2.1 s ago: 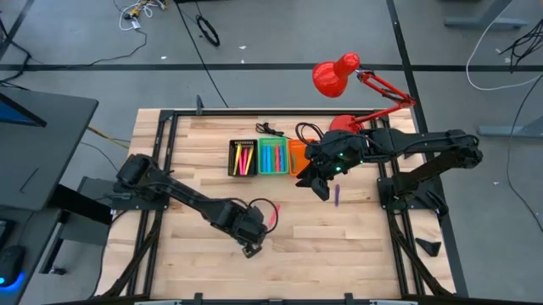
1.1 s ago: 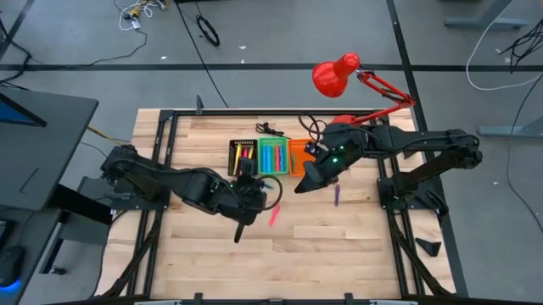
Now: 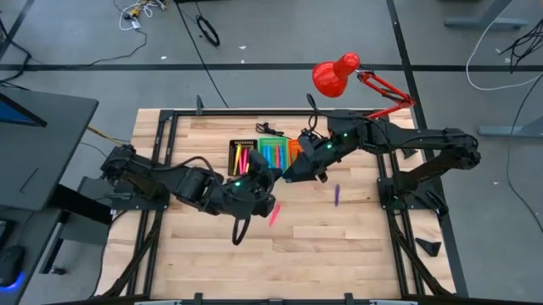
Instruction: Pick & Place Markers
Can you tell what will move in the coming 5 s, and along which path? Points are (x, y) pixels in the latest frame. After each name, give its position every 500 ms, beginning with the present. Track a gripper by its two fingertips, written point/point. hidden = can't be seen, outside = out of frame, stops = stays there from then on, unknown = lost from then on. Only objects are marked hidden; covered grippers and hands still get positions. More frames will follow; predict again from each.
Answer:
blue marker: (283, 175) (282, 171) (281, 167) (281, 163) hidden hidden hidden hidden (300, 162) stops
robot's left gripper: (281, 172)/(281, 173) (282, 172)/(282, 172) (282, 170)/(281, 173) (261, 165)/(263, 182) (232, 139)/(237, 156) (229, 122)/(235, 137) (229, 116)/(234, 131) (229, 115)/(234, 130) (230, 117)/(235, 132) (229, 117)/(236, 131) (233, 125)/(239, 139)
robot's right gripper: (283, 177)/(286, 181) (283, 179)/(285, 182) (283, 179)/(284, 180) (281, 168)/(282, 169) (295, 155)/(296, 155) (302, 166)/(302, 166) (300, 158)/(301, 158) (296, 166)/(298, 166) (293, 166)/(302, 165) (292, 156)/(300, 155) (284, 153)/(289, 148)

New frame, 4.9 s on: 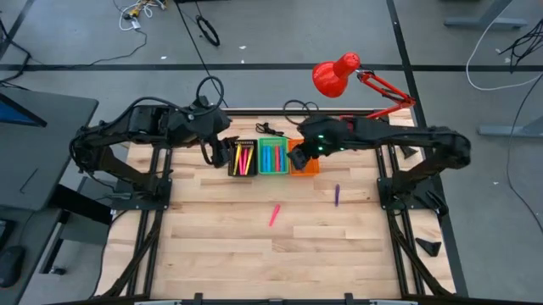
robot's left gripper: (232, 122)/(238, 136) (239, 138)/(245, 150) (253, 163)/(263, 171) (254, 183)/(265, 191) (258, 197)/(269, 205) (262, 212)/(273, 218) (266, 215)/(276, 221) (266, 217)/(269, 219) (264, 221)/(264, 221) (265, 217)/(265, 217) (270, 211)/(270, 211)
robot's right gripper: (287, 155)/(293, 150) (284, 151)/(286, 142) (294, 159)/(294, 150) (311, 149)/(311, 139) (315, 152)/(314, 142) (315, 153)/(314, 144) (315, 153)/(314, 144) (315, 153)/(314, 144) (315, 151)/(314, 141) (314, 145)/(314, 136) (312, 136)/(313, 127)

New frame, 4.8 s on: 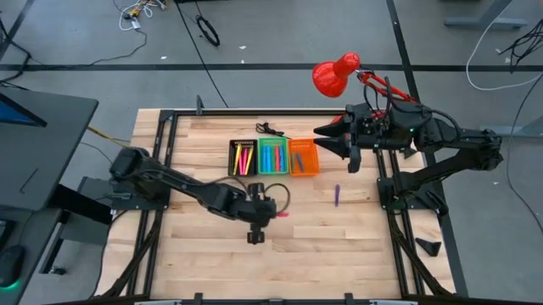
pink marker: (277, 214) (271, 197) (266, 179) (260, 152) (272, 150) (279, 147) (284, 148) (291, 150) (298, 152) stops
robot's left gripper: (271, 214)/(271, 215) (264, 197)/(265, 197) (269, 180)/(269, 181) (262, 156)/(262, 157) (274, 154)/(274, 155) (281, 150)/(281, 151) (281, 151)/(281, 153) (268, 151)/(269, 164) (254, 150)/(256, 162) (251, 149)/(253, 161) (249, 145)/(252, 156)
robot's right gripper: (314, 140)/(314, 131) (297, 143)/(299, 134) (278, 146)/(280, 137) (277, 152)/(278, 142) (277, 152)/(277, 141) (277, 153)/(277, 144) (277, 148)/(277, 147) (283, 147)/(283, 147) (297, 153)/(297, 152) (297, 149)/(298, 149) (301, 151)/(301, 151)

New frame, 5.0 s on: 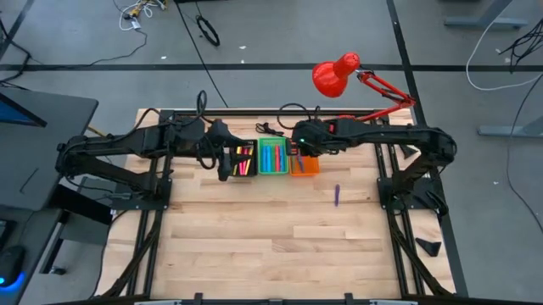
pink marker: (298, 153) hidden (281, 158) stops
robot's left gripper: (249, 145)/(252, 156) (249, 144)/(252, 155) (247, 148)/(249, 160) (247, 149)/(249, 160) (247, 148)/(250, 159) (249, 146)/(252, 157) (249, 151)/(251, 162) (246, 155)/(247, 166) stops
robot's right gripper: (301, 151)/(301, 151) (305, 158)/(305, 158) (303, 160)/(303, 160) (302, 160)/(302, 160) (268, 146)/(268, 146) (260, 141)/(263, 141) (268, 143)/(273, 143) (274, 151)/(278, 152) (275, 157)/(279, 158) (274, 160)/(278, 160) (275, 143)/(279, 142)

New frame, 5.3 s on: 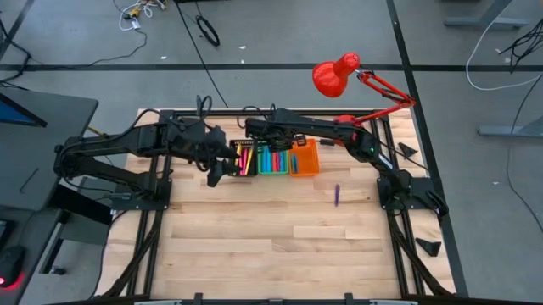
robot's left gripper: (240, 158)/(242, 169) (227, 152)/(227, 164) (192, 140)/(193, 152) (177, 134)/(178, 146) stops
robot's right gripper: (277, 148)/(281, 147) (274, 153)/(278, 152) (276, 159)/(280, 158) (276, 159)/(280, 157) (275, 157)/(278, 156) (274, 154)/(278, 153) (276, 156)/(277, 156) (276, 156)/(278, 156) (276, 162)/(279, 161) stops

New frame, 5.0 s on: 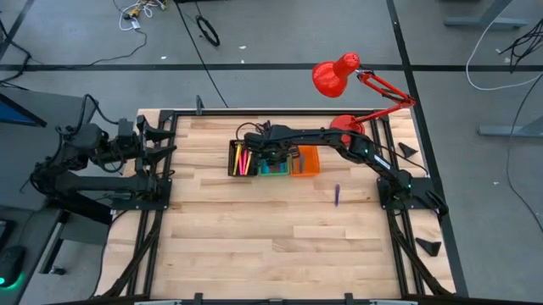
pink marker: (277, 160) (277, 160) (277, 160) (277, 158) (282, 154) (298, 154) (307, 159) (307, 162) hidden hidden hidden
robot's right gripper: (276, 165)/(278, 164) (276, 161)/(278, 160) (277, 160)/(280, 159) (276, 156)/(278, 155) (283, 150)/(285, 149) (296, 149)/(299, 148) (305, 155)/(307, 155) (304, 160)/(308, 159) (302, 159)/(309, 158) (312, 169)/(318, 168) (329, 186)/(335, 186)

